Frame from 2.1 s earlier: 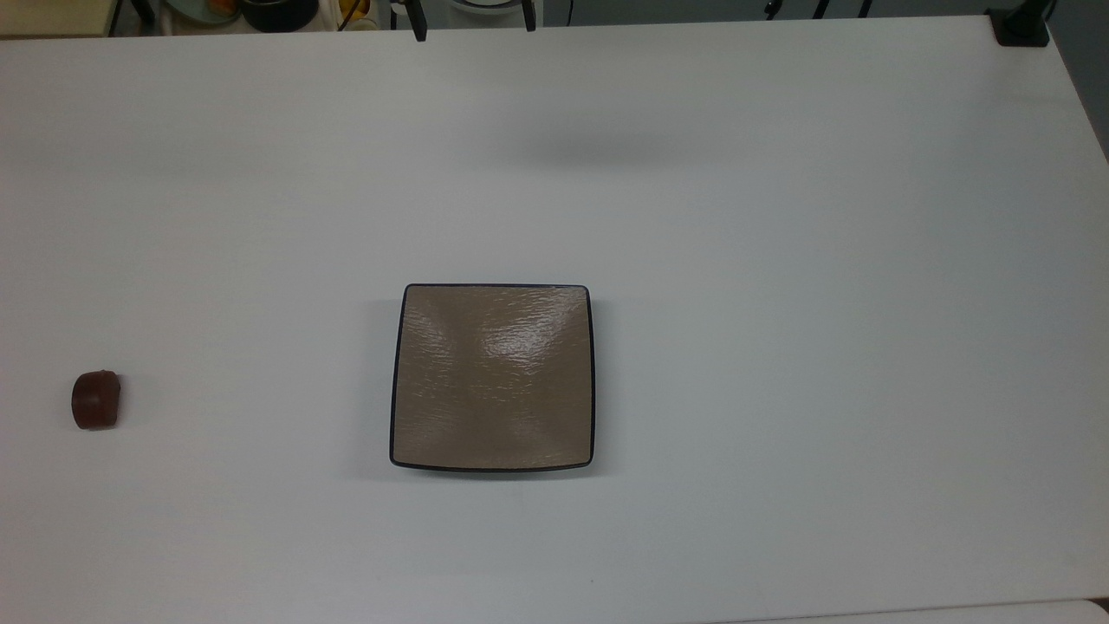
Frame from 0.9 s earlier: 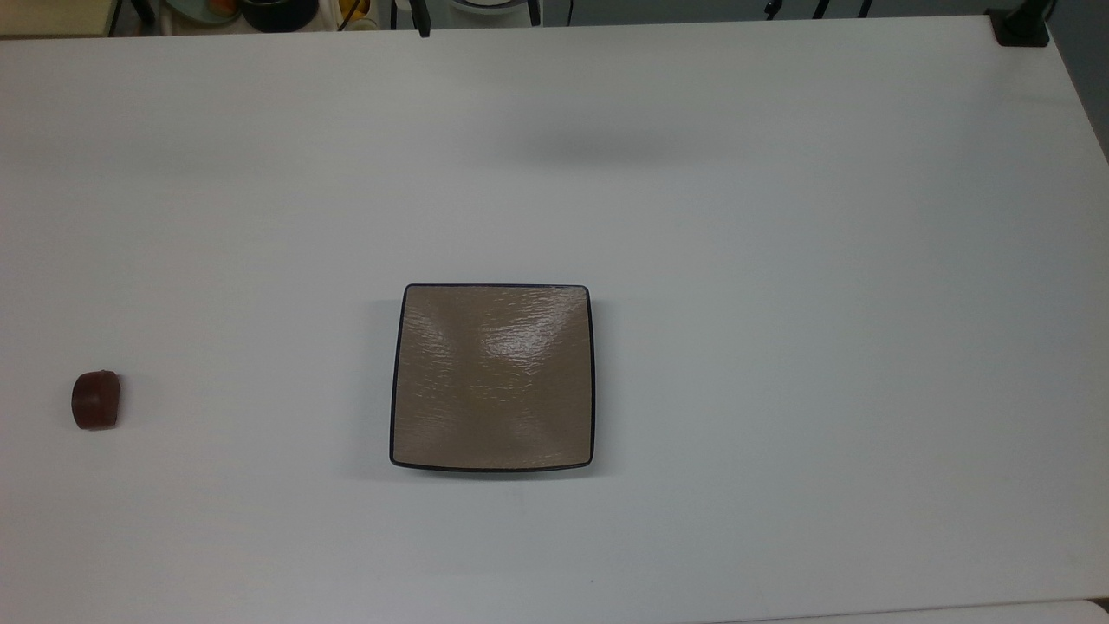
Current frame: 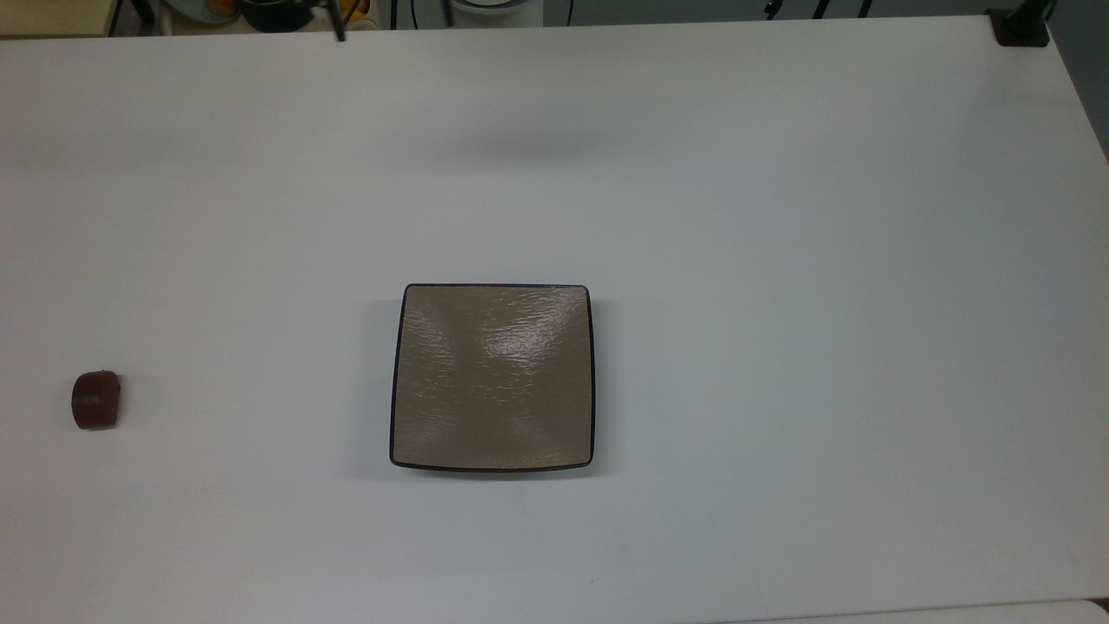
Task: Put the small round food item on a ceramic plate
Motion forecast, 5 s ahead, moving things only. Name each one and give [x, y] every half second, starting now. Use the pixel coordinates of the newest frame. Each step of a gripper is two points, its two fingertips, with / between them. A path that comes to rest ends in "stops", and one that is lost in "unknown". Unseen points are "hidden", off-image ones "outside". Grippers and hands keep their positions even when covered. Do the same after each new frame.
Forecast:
small brown round food item: [95, 400] [95, 400] [95, 400] [95, 400] [95, 400] [95, 400] [96, 401] [99, 402] [95, 394] [91, 354] [181, 240]
gripper: [339, 38]/[438, 26] [174, 89]/[281, 92] [27, 190]/[134, 209] outside/[93, 303] [33, 355]/[118, 374] [47, 385]/[128, 404] [68, 398]/[127, 410] [91, 406]/[105, 409] [85, 406]/[94, 408] [75, 370]/[86, 372] [178, 242]/[189, 242]

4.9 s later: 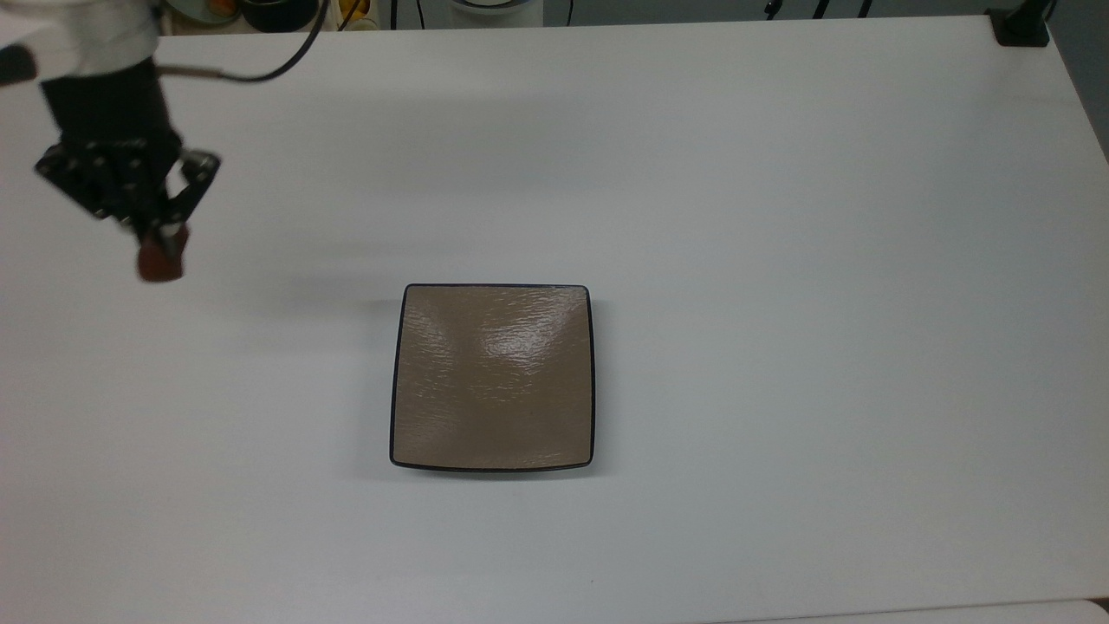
small brown round food item: [163, 248] [300, 187] [422, 207] [448, 307] [476, 350] [489, 376] [492, 388] [503, 386] stops
gripper: [158, 254]/[169, 255] [294, 195]/[305, 194] [412, 210]/[421, 209] [441, 308]/[450, 307] [471, 359]/[479, 358] [485, 382]/[494, 381] [485, 394]/[498, 393] [472, 395]/[512, 391] [451, 389]/[531, 382] [448, 382]/[532, 375] [429, 222]/[526, 215]

